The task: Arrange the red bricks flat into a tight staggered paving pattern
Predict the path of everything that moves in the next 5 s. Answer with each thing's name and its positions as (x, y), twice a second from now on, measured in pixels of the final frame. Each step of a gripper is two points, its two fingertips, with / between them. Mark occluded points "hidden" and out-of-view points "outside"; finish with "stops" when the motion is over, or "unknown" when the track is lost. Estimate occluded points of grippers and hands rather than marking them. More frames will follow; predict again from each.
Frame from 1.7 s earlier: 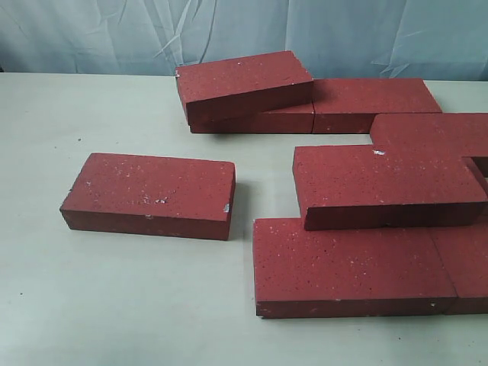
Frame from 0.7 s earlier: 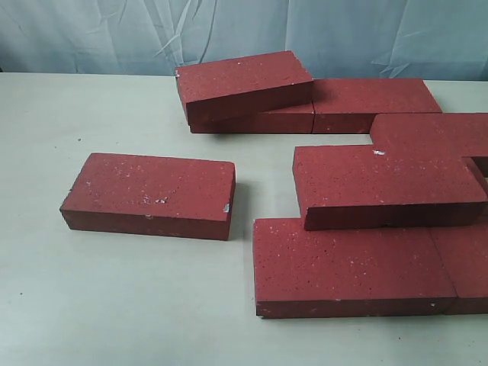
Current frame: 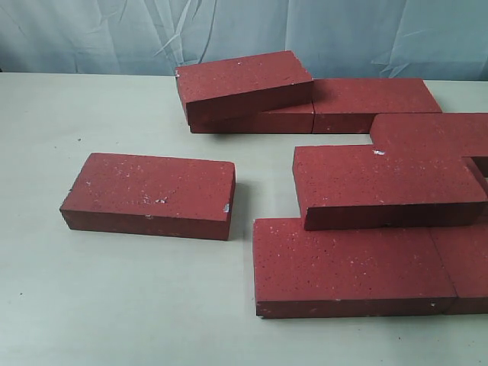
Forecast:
red brick with white chip: (389, 187) (389, 187) (389, 187) (389, 187) (389, 187) (389, 187) (389, 187) (389, 187) (388, 182) (384, 161) (383, 159)
robot's left gripper: outside outside outside outside outside outside (83, 213)/(83, 213) (189, 200)/(189, 200) (212, 208)/(212, 208) stops
robot's right gripper: outside outside outside outside outside outside outside (472, 189)/(472, 189) (388, 228)/(388, 228) (371, 192)/(371, 192) (383, 187)/(383, 187)

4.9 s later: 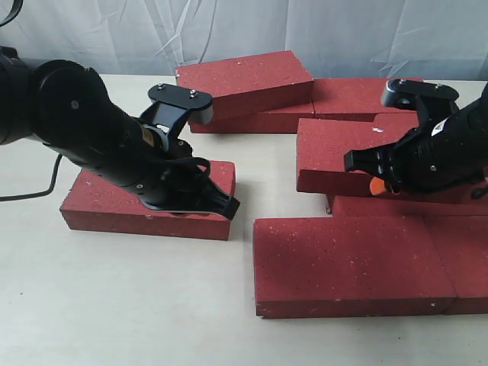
red brick with white chip: (385, 160) (376, 155) (367, 150) (355, 143) (342, 137) (341, 138) (347, 140) (354, 140) (354, 140) (357, 138) (359, 135)
robot's left gripper: (213, 208)/(213, 208) (214, 205)/(214, 205) (220, 194)/(220, 194) (224, 188)/(224, 188) (227, 181)/(227, 181) (226, 183)/(227, 183) (227, 182)/(227, 182) (226, 183)/(227, 183) (226, 185)/(226, 185) (225, 188)/(226, 188) (228, 174)/(229, 175)
robot's right gripper: (375, 192)/(375, 192) (429, 192)/(429, 192) (414, 197)/(414, 197) (392, 167)/(392, 167) (371, 165)/(371, 165) (355, 180)/(355, 180) (303, 181)/(303, 181) (295, 172)/(295, 172) (357, 168)/(357, 168) (378, 177)/(378, 177) (372, 159)/(372, 159)

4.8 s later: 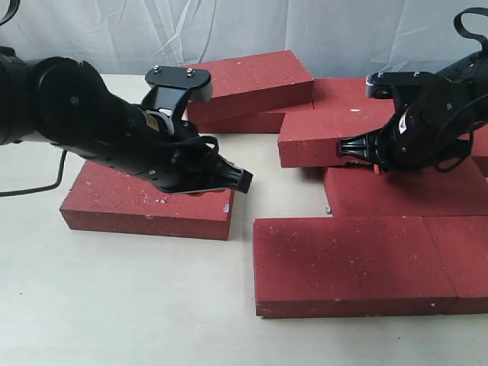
red brick with white chip: (359, 136) (359, 134) (358, 133) (358, 132) (358, 132) (358, 132) (358, 132) (353, 132) (348, 133) (320, 130) (284, 137)
speckled red brick: (150, 195) (150, 195) (150, 195) (150, 195) (150, 195) (150, 195) (150, 195) (150, 195) (150, 195) (146, 196) (124, 200)
robot's left gripper: (226, 185)/(226, 185) (229, 167)/(229, 167) (212, 101)/(212, 101) (182, 98)/(182, 98) (206, 111)/(206, 111) (226, 115)/(226, 115) (242, 124)/(242, 124) (258, 136)/(258, 136) (275, 137)/(276, 136) (247, 129)/(247, 129) (208, 143)/(209, 143)
robot's right gripper: (380, 171)/(380, 171) (377, 165)/(377, 165) (406, 121)/(406, 121) (429, 82)/(429, 82) outside outside (470, 105)/(470, 105) (450, 121)/(450, 121) (433, 115)/(433, 115) (395, 115)/(395, 115) (349, 118)/(349, 118)

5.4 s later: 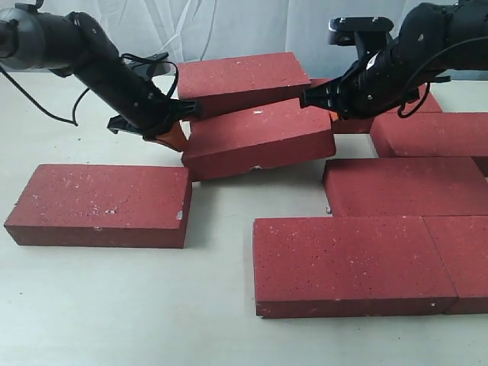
red brick with white chip: (259, 140) (254, 145) (248, 150) (244, 154) (244, 154) (244, 154) (244, 154) (244, 154) (243, 154) (240, 151) (237, 148)
speckled red brick: (101, 206) (101, 206) (101, 206) (101, 206) (101, 206) (101, 206) (100, 209) (98, 217) stops
robot's left gripper: (188, 149)/(189, 149) (173, 145)/(173, 145) (167, 160)/(167, 160) (158, 126)/(159, 126) (127, 127)/(127, 127) (121, 130)/(122, 130) (126, 166)/(127, 166) (123, 149)/(124, 149) (131, 141)/(132, 141) stops
robot's right gripper: (326, 122)/(326, 122) (313, 137)/(313, 137) (332, 137)/(332, 137) (341, 131)/(341, 131) (321, 134)/(321, 134) (292, 135)/(292, 135) (292, 134)/(292, 134) (294, 147)/(294, 147) (289, 181)/(289, 181) (283, 178)/(283, 178) (278, 173)/(278, 173)

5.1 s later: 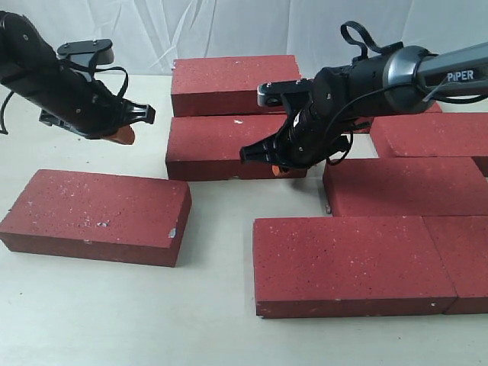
red brick with white chip: (237, 147) (237, 147) (237, 147) (237, 147) (237, 147) (237, 147) (241, 147) (254, 147) (273, 146) (289, 146) (299, 146)
robot's left gripper: (133, 140)/(133, 140) (132, 140)/(132, 140) (132, 140)/(132, 140) (133, 139)/(133, 139) (125, 126)/(125, 126) (124, 123)/(125, 123) (143, 145)/(143, 144) (175, 156)/(176, 156) (203, 154)/(203, 154) (217, 150)/(217, 150) (228, 149)/(228, 149)
robot's right gripper: (277, 173)/(277, 173) (272, 159)/(272, 159) (299, 141)/(299, 141) (366, 138)/(366, 138) (378, 106)/(378, 106) (385, 106)/(385, 106) (382, 104)/(382, 104) (379, 101)/(379, 101) stops

